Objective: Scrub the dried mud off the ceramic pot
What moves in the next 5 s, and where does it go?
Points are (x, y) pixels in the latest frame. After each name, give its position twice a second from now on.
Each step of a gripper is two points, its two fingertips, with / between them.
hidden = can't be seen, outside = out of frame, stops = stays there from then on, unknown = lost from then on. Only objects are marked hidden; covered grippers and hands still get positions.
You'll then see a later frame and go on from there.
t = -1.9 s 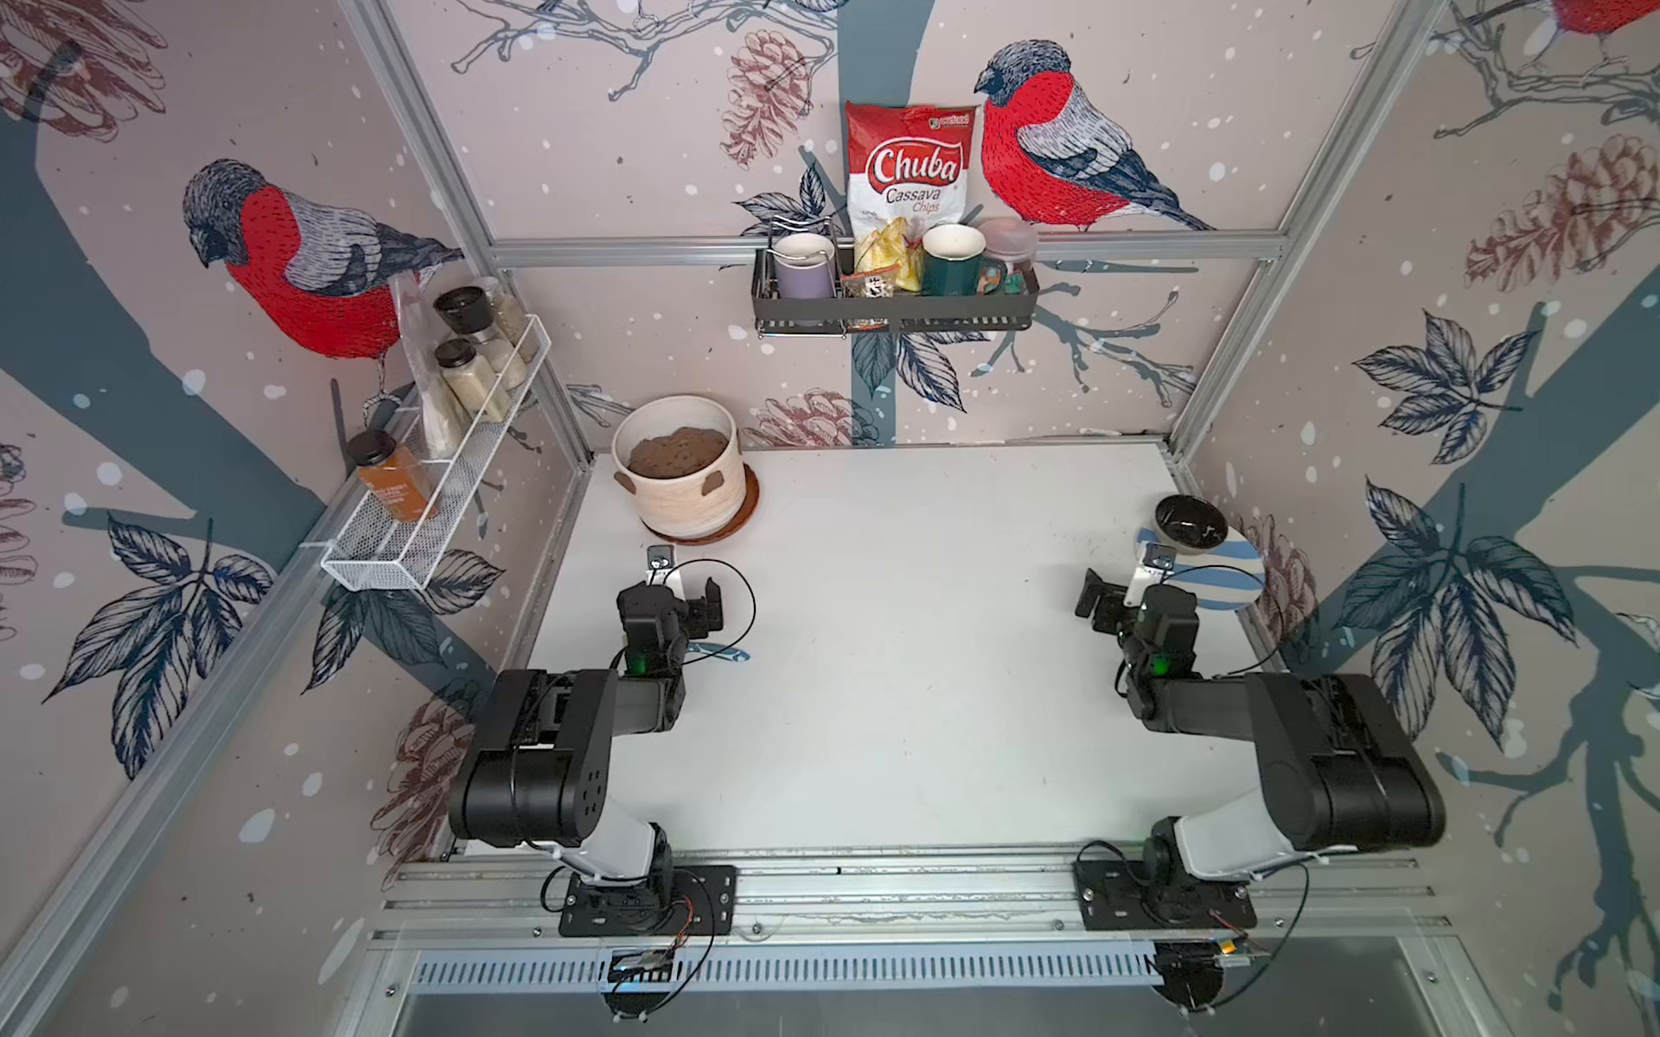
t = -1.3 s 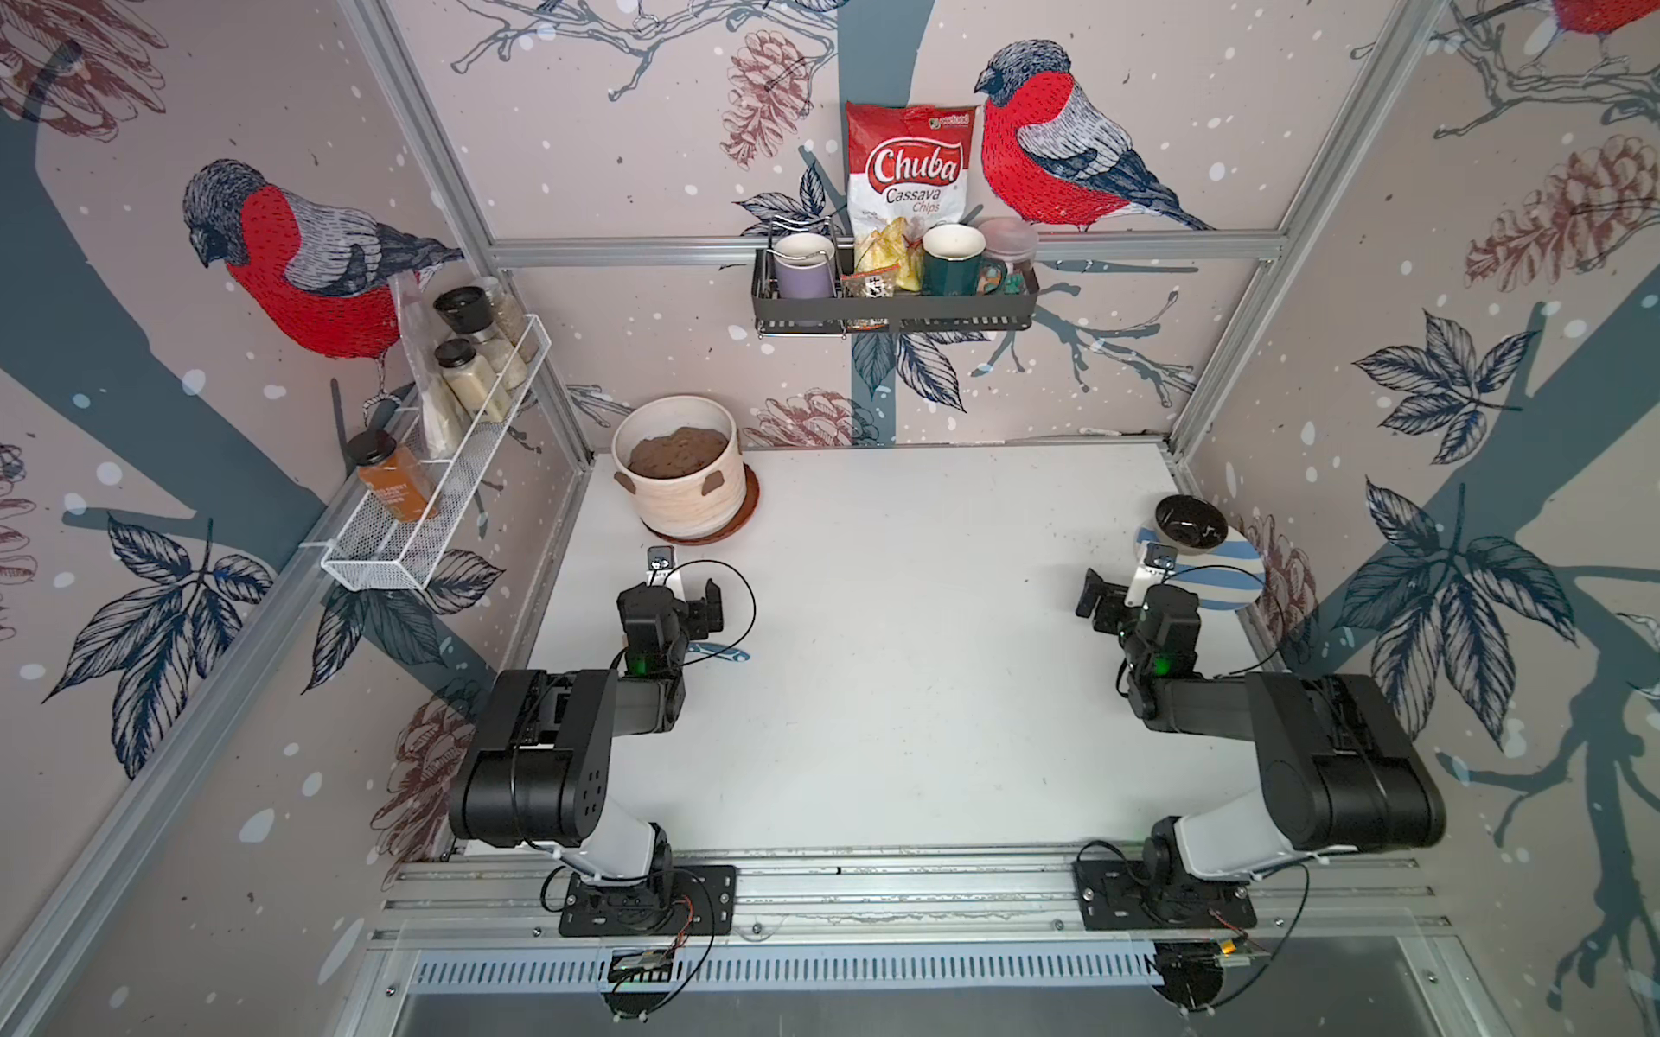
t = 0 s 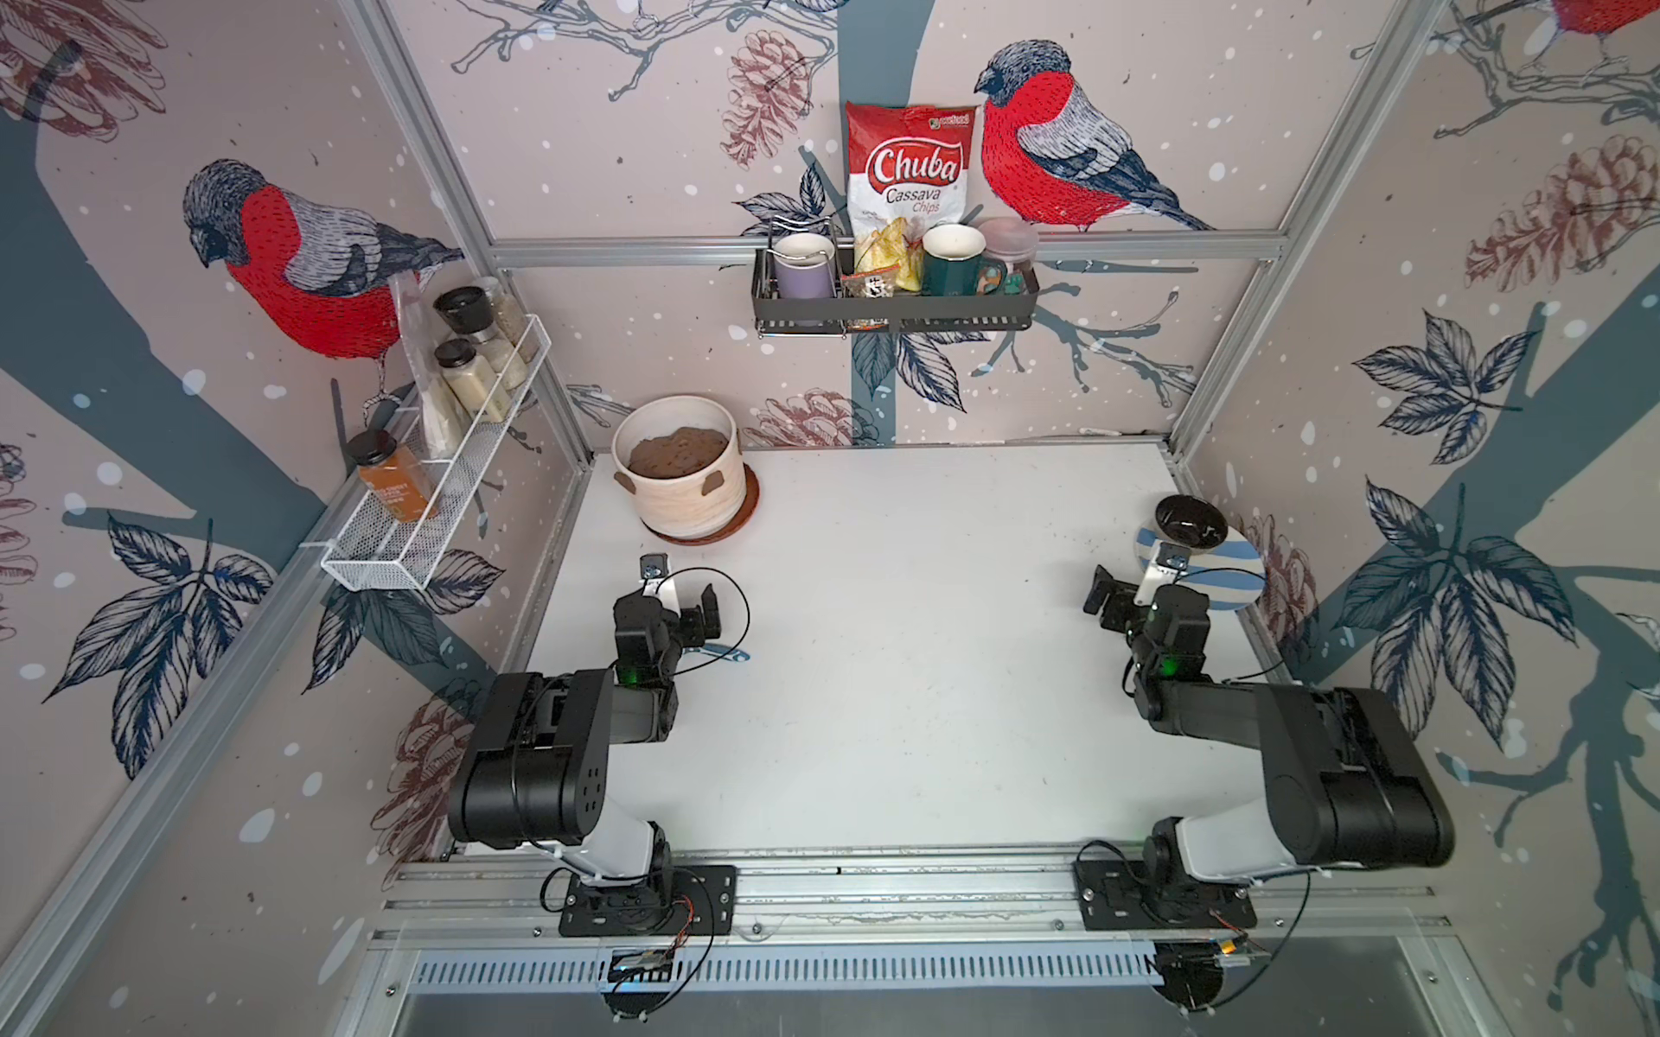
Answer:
robot's left gripper: (648, 591)/(710, 588) (646, 600)/(708, 597) (645, 556)/(713, 557) (622, 544)/(695, 531) (592, 680)/(655, 629) (604, 675)/(667, 629) (633, 670)/(671, 628) (667, 659)/(689, 619) (683, 663)/(700, 632) (680, 662)/(695, 638) (676, 653)/(678, 649)
robot's right gripper: (1099, 571)/(1162, 586) (1061, 544)/(1129, 549) (929, 562)/(994, 525) (857, 753)/(895, 667) (879, 819)/(917, 723) (891, 676)/(950, 631) (837, 687)/(888, 639) (843, 666)/(892, 623) (818, 684)/(862, 635) (798, 690)/(840, 642) (797, 688)/(838, 643)

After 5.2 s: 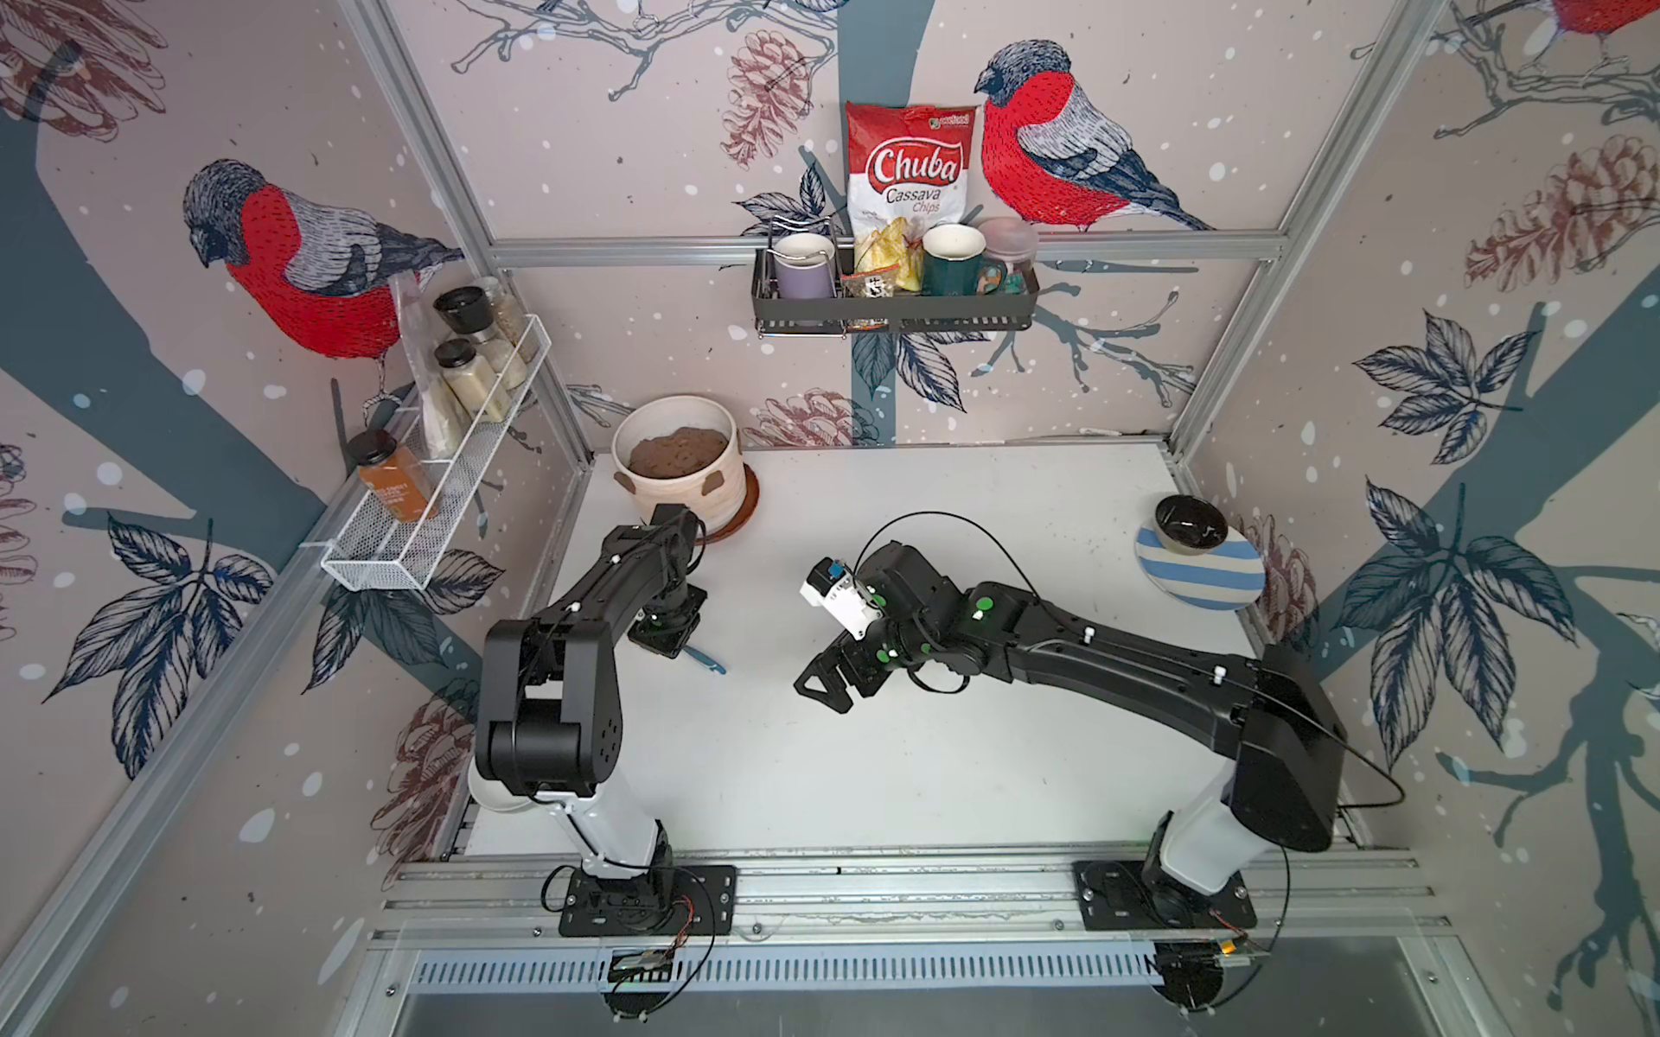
blue and white scrub brush: (674, 643) (700, 622) (763, 635) (808, 588) (853, 577) (888, 566) (900, 561) (949, 577) (1019, 619) (1053, 625) (1053, 625)
robot's left gripper: (673, 647)/(676, 643) (699, 624)/(702, 620) (763, 635)/(766, 630) (818, 592)/(820, 587) (860, 580)/(860, 576) (888, 569)/(888, 566) (889, 563)/(889, 559) (889, 590)/(896, 546) (824, 584)/(861, 550) (778, 622)/(832, 601) (743, 615)/(805, 601)
robot's right gripper: (798, 688)/(840, 644) (797, 625)/(849, 593) (806, 647)/(850, 643) (819, 643)/(845, 655) (849, 608)/(858, 622) (859, 611)/(864, 621) (870, 614)/(871, 615) (920, 639)/(924, 641) (1027, 676)/(1033, 676) (1043, 674)/(1065, 678) (1038, 618)/(1076, 622)

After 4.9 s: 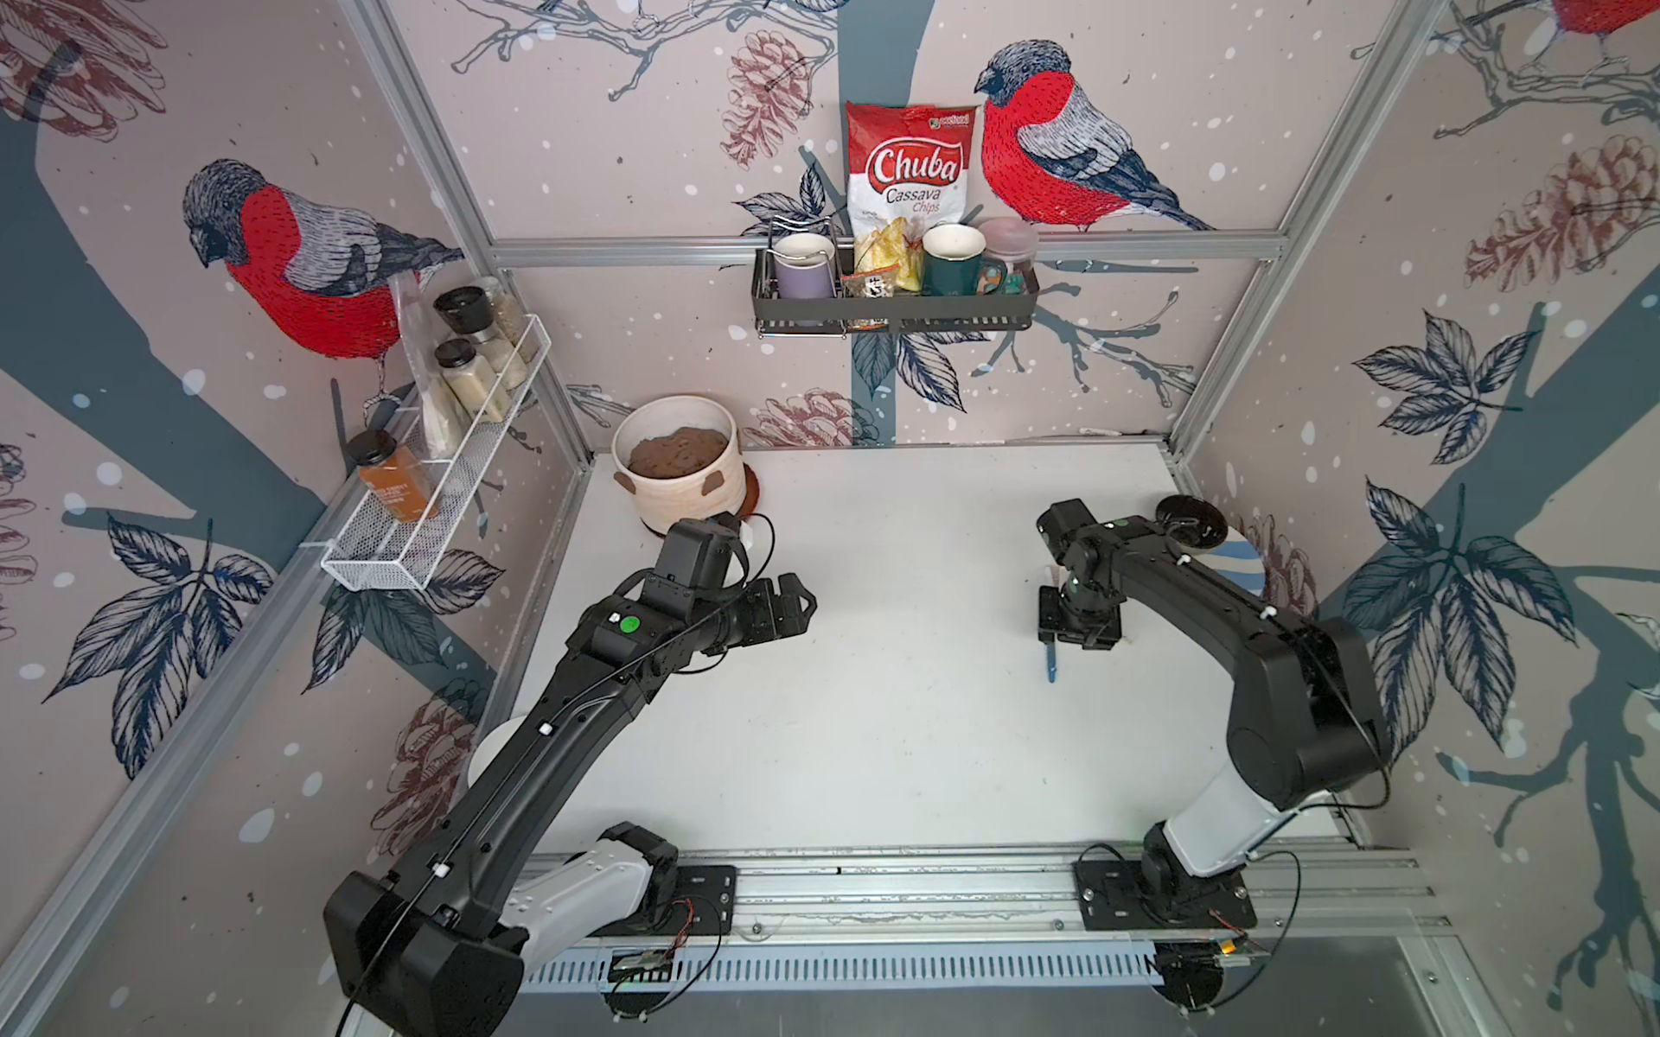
cream ceramic pot with soil: (680, 467) (680, 467) (680, 467) (680, 467) (680, 467) (680, 468) (694, 481) (752, 498) (825, 531) (864, 547) (877, 552)
brown saucer: (698, 500) (698, 500) (698, 500) (698, 500) (698, 500) (698, 501) (712, 514) (768, 531) (837, 565) (873, 583) (884, 588)
dried mud clump: (713, 482) (713, 482) (713, 482) (713, 482) (713, 482) (715, 482) (743, 484) (796, 511) (870, 549) (912, 567) (926, 573)
robot's left gripper: (752, 616)/(813, 602) (658, 581)/(727, 553) (646, 515)/(716, 496) (673, 457)/(735, 451) (693, 449)/(737, 450) (716, 458)/(734, 459) (750, 455)/(756, 455) (812, 483)/(817, 484) (890, 525)/(895, 526) (939, 538)/(948, 540) (936, 487)/(959, 496)
robot's right gripper: (1045, 640)/(1081, 645) (979, 549)/(1027, 543) (907, 535)/(963, 511) (896, 601)/(957, 560) (888, 617)/(947, 573) (888, 618)/(947, 573) (900, 596)/(961, 559) (944, 568)/(1009, 558) (989, 567)/(1057, 564) (1019, 572)/(1091, 573) (1012, 543)/(1081, 550)

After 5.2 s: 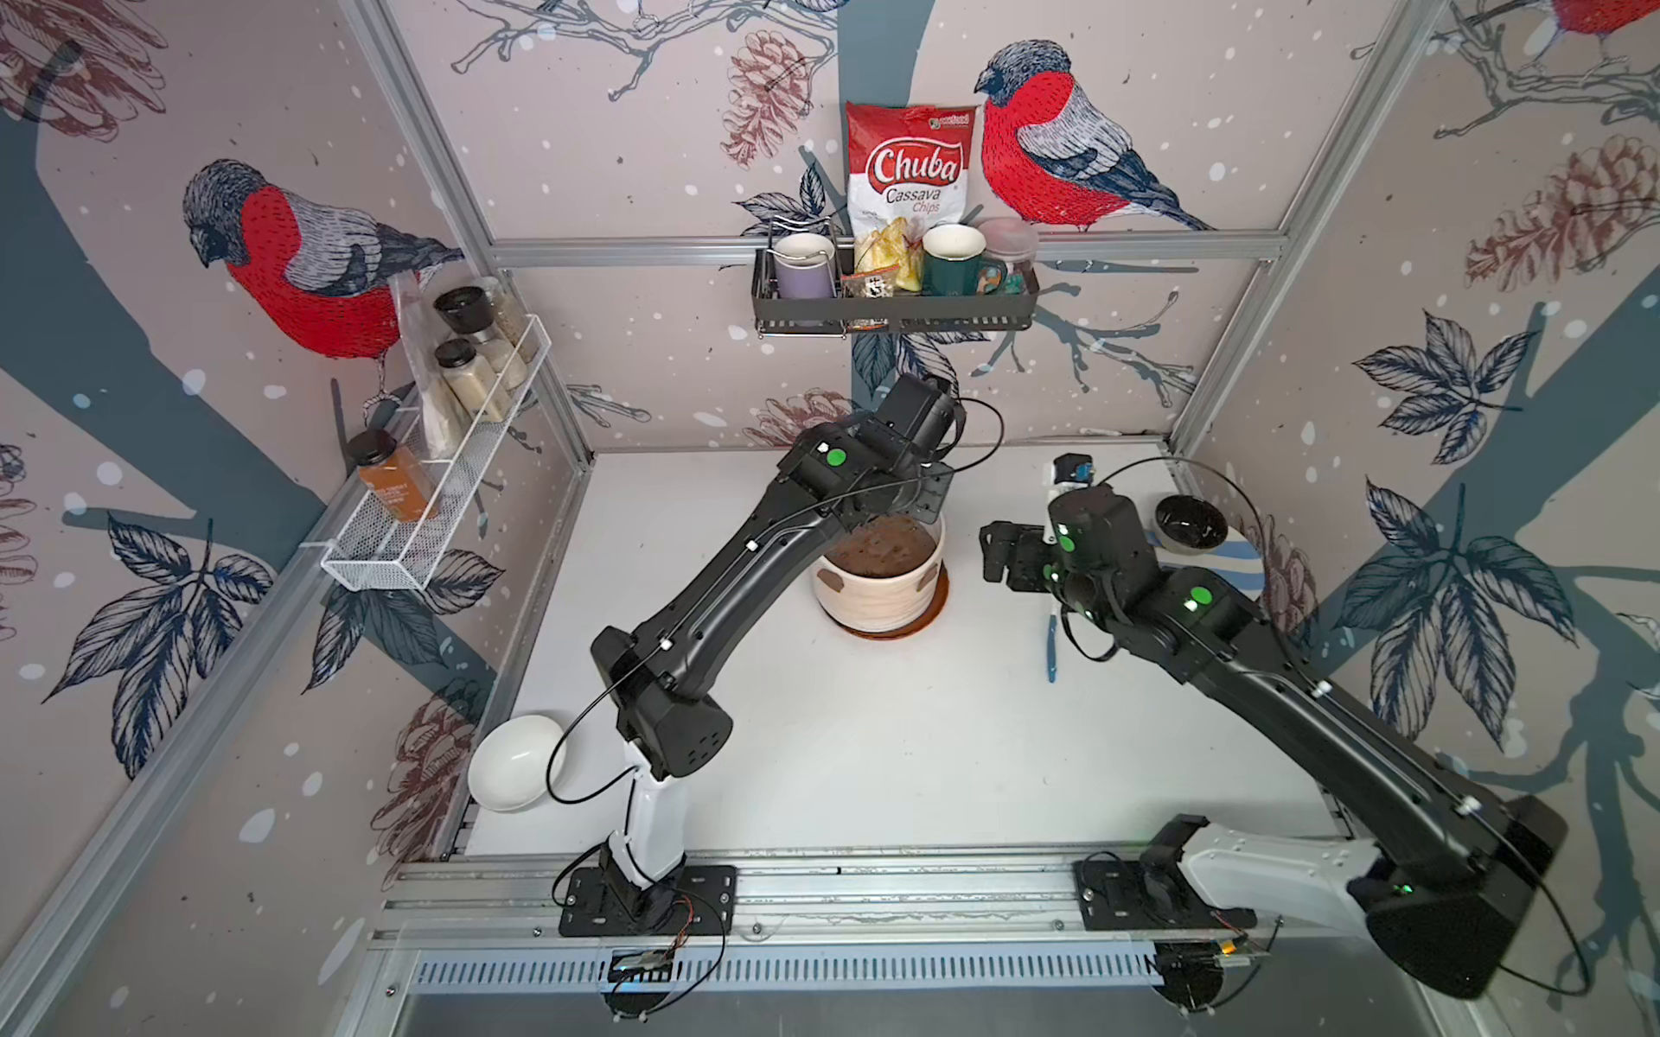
blue and white scrub brush: (1053, 625) (1053, 625) (1053, 625) (1053, 625) (1053, 625) (1053, 625) (1053, 625) (1053, 625) (1053, 625) (1056, 614) (1051, 590)
cream ceramic pot with soil: (877, 552) (877, 552) (877, 552) (890, 551) (913, 549) stops
brown saucer: (884, 588) (884, 588) (884, 588) (897, 588) (918, 584) stops
robot's left gripper: (903, 475)/(928, 484) (724, 558)/(798, 577) (756, 602)/(819, 631) (777, 600)/(832, 642) (777, 599)/(832, 643) (780, 602)/(835, 645) (788, 605)/(841, 650) (829, 630)/(872, 685) (815, 624)/(863, 675) stops
robot's right gripper: (982, 533)/(1049, 538) (927, 523)/(978, 536) (932, 541)/(955, 546) (958, 525)/(962, 525) (977, 511)/(981, 511) (952, 511)/(976, 502) (978, 517)/(1041, 510) (1058, 576)/(1117, 610) (1026, 604)/(1065, 617) (1035, 619)/(1054, 625) (1059, 584)/(1064, 586)

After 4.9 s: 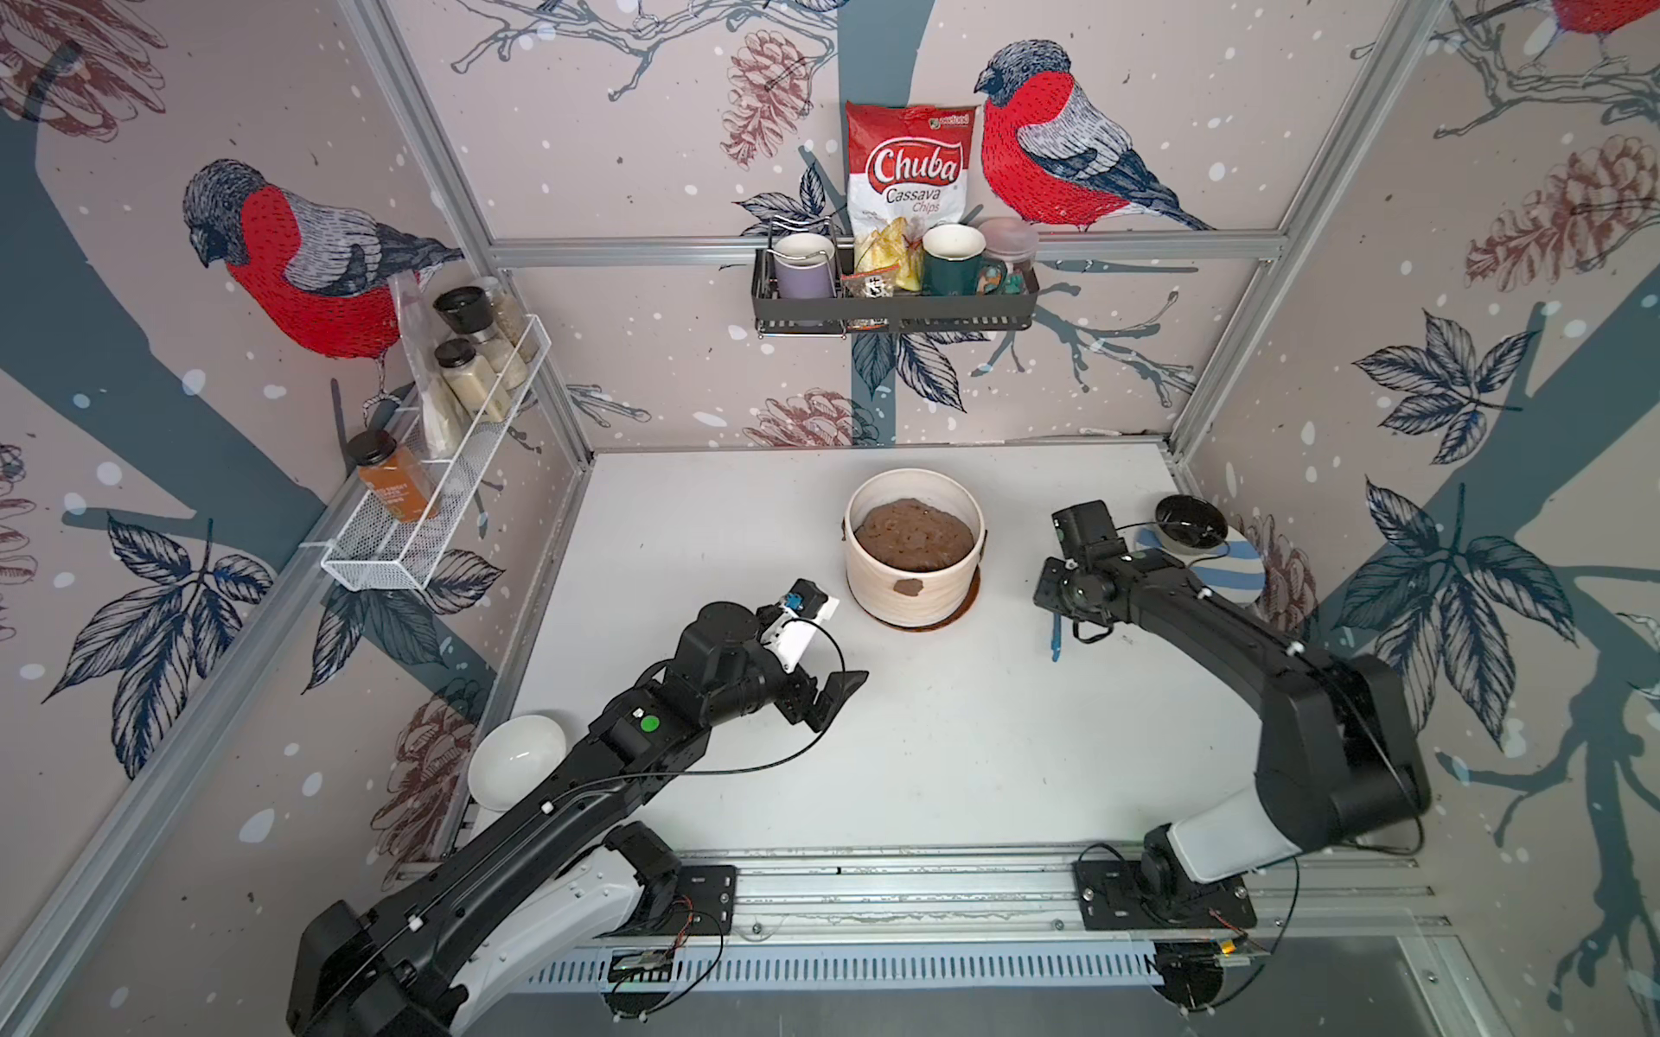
blue and white scrub brush: (1058, 601) (1006, 516) (882, 555) (851, 563) (835, 561) (823, 555) (811, 562) (807, 576) (809, 582) (820, 580) (850, 577)
robot's left gripper: (816, 624)/(866, 673) (827, 559)/(872, 575) (818, 543)/(857, 540) (795, 545)/(823, 537) (808, 540)/(825, 531) (813, 538)/(825, 532) (804, 544)/(815, 534) (797, 571)/(805, 555) (800, 573)/(806, 555) (801, 578)/(807, 560) (794, 590)/(807, 553)
robot's right gripper: (1055, 595)/(1060, 597) (996, 516)/(1000, 514) (876, 577)/(880, 572) (844, 585)/(848, 579) (829, 584)/(833, 578) (824, 575)/(828, 570) (838, 615)/(872, 572) (834, 585)/(865, 552) (813, 611)/(837, 583) (823, 607)/(826, 603) (862, 583)/(866, 580)

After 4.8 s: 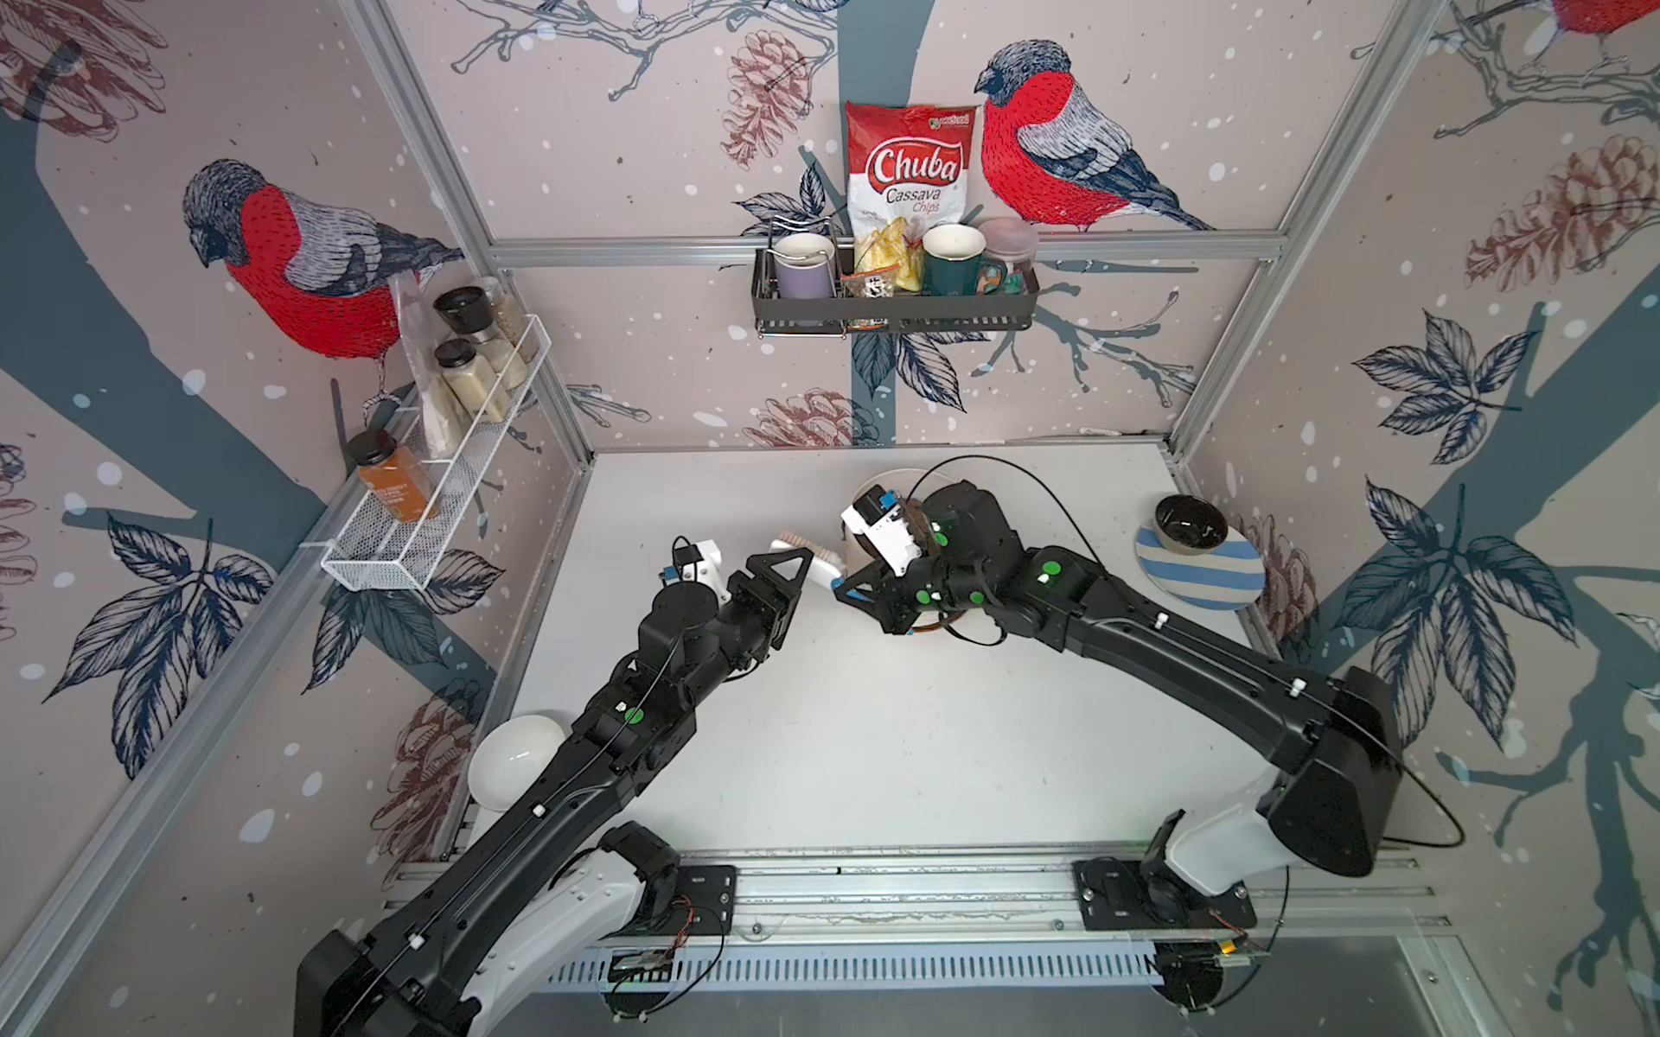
blue and white scrub brush: (830, 576) (870, 579) (915, 595) (980, 640) (964, 627) (955, 615) (958, 604) (982, 556) (1006, 527) stops
dried mud clump: hidden hidden hidden (909, 586) (913, 588) (926, 604) (951, 641) (967, 666) stops
robot's left gripper: (797, 587)/(808, 552) (814, 587)/(830, 548) (783, 583)/(827, 552) (757, 586)/(822, 602) (763, 601)/(822, 629) (768, 601)/(825, 630) (770, 602)/(827, 632) (790, 592)/(841, 635) (806, 595)/(848, 648) (808, 613)/(849, 665) (808, 614)/(850, 667)
robot's right gripper: (838, 594)/(842, 590) (862, 590)/(865, 588) (909, 607)/(913, 604) (977, 652)/(981, 647) (931, 626)/(935, 623) (970, 635)/(974, 634) (965, 646)/(969, 643) (979, 555)/(983, 555) (1005, 526)/(1005, 532) stops

